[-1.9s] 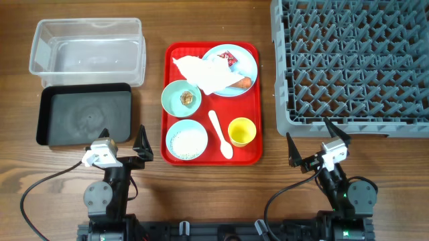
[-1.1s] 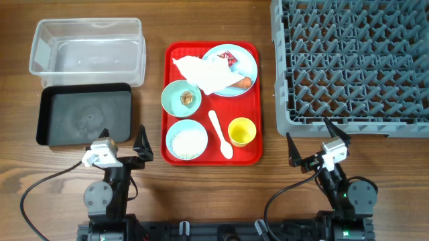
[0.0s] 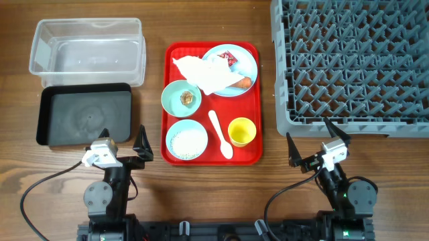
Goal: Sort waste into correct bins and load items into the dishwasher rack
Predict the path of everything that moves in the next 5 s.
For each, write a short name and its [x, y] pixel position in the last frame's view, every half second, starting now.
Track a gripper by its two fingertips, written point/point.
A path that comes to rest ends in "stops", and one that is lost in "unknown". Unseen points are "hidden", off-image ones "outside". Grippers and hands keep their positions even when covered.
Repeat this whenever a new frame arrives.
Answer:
robot's left gripper: [108, 129]/[141, 126] [108, 129]/[141, 126] [108, 129]/[141, 126] [108, 129]/[141, 126] [108, 126]/[142, 124] [100, 121]/[136, 120] [93, 93]/[132, 87] [115, 75]/[152, 68] [140, 53]/[173, 49] [191, 54]/[221, 58] [206, 67]/[234, 73]
robot's right gripper: [289, 133]/[324, 119] [289, 133]/[324, 119] [289, 133]/[324, 119] [289, 133]/[324, 119] [290, 133]/[327, 118] [290, 133]/[329, 116] [296, 106]/[338, 81] [290, 53]/[323, 31] [273, 55]/[291, 41] [272, 56]/[289, 46] [272, 60]/[289, 52]

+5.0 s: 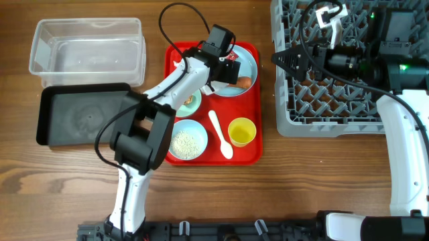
large white napkin: [206, 73] [207, 75] [206, 70] hidden [104, 56] stops
small crumpled white tissue: hidden hidden [214, 79] [214, 79] [214, 79] [214, 79] [214, 79] [215, 79] [217, 80] [191, 42] [111, 47]
red snack wrapper: [223, 60] [228, 60] [227, 63] [227, 63] [227, 63] [227, 63] [227, 63] [227, 63] hidden hidden [59, 46]
robot's left gripper: [206, 67]/[234, 73] [221, 66]/[222, 66] [214, 52]/[214, 52] [139, 17]/[139, 17] [86, 46]/[115, 36] [110, 26]/[142, 21] [212, 39]/[239, 51] [223, 56]/[245, 67] [233, 63]/[233, 63] [186, 20]/[186, 20] [77, 27]/[77, 27]
robot's right gripper: [272, 60]/[289, 52] [272, 61]/[289, 54] [272, 62]/[289, 54] [272, 62]/[289, 54] [272, 62]/[289, 55] [272, 62]/[290, 55] [272, 64]/[289, 58] [272, 67]/[290, 62] stops

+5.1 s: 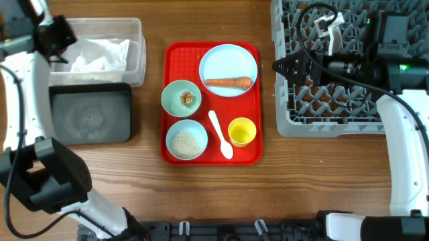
red snack wrapper: [59, 46] [65, 49] [70, 52] stops
robot's left gripper: [64, 32]/[64, 32] [58, 56]/[88, 43] [81, 40]/[114, 31] [137, 51]/[171, 50] [162, 61]/[196, 61] [177, 68]/[210, 70] [186, 50]/[218, 56] [210, 61]/[233, 78] [216, 66]/[235, 83] [218, 66]/[235, 82] [217, 71]/[232, 87]
robot's right gripper: [273, 67]/[293, 63] [273, 66]/[293, 62] [273, 64]/[293, 60] [274, 62]/[295, 58] [281, 68]/[307, 67] [287, 65]/[316, 65] [287, 65]/[316, 65] [287, 66]/[316, 66] [287, 68]/[316, 69] stops

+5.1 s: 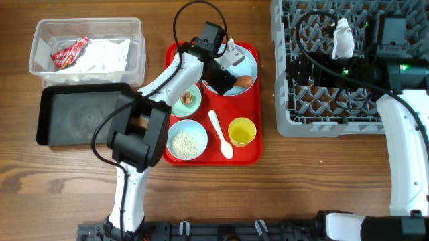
orange carrot: [230, 82] [231, 79] [228, 71] [197, 56] [121, 67] [72, 110] [74, 129] [78, 127] [81, 125] stops
robot's left gripper: [218, 71]/[232, 87] [223, 76]/[230, 84] [227, 75]/[229, 77] [211, 54]/[214, 55] [122, 71]/[126, 71] [66, 127]/[69, 125] [78, 137]/[85, 125] [74, 115]/[92, 90] [153, 66]/[184, 64] [194, 89]/[220, 94] [206, 97]/[206, 97]

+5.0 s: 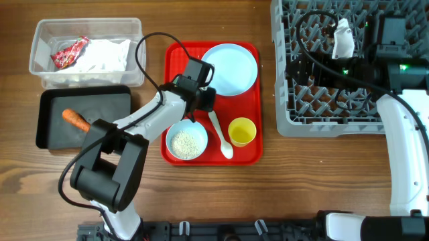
green bowl: hidden hidden [115, 110] [107, 114] [104, 102] [104, 102] [128, 90] [157, 75] [195, 72] hidden hidden
brown food scrap: hidden hidden [112, 117] hidden hidden [115, 135] [116, 135] [117, 135] hidden [117, 135] hidden
robot's left gripper: [206, 97]/[206, 97] [191, 88]/[191, 88] [131, 98]/[131, 98] [107, 101]/[107, 101] [95, 91]/[95, 91] [94, 91]/[94, 91] [105, 79]/[105, 79] [171, 65]/[171, 65] [216, 71]/[216, 71] [216, 80]/[216, 80] [219, 59]/[219, 59]

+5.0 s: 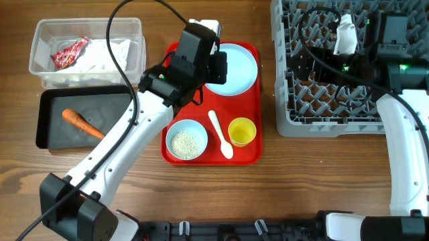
green bowl: hidden hidden [203, 55] hidden [187, 94] stops
blue bowl of rice: [186, 139] [186, 139] [186, 139] [186, 139] [186, 139] [186, 139] [186, 139] [186, 139] [182, 138] [178, 135] [137, 127]
robot's left gripper: [219, 59]/[219, 59] [221, 62]/[221, 62] [222, 57]/[222, 57] [217, 71]/[217, 71] [204, 92]/[206, 92] [182, 89]/[208, 96] [192, 122]/[217, 130] [193, 143]/[209, 148] [202, 143]/[203, 143] [199, 137]/[199, 137] [159, 119]/[159, 119]

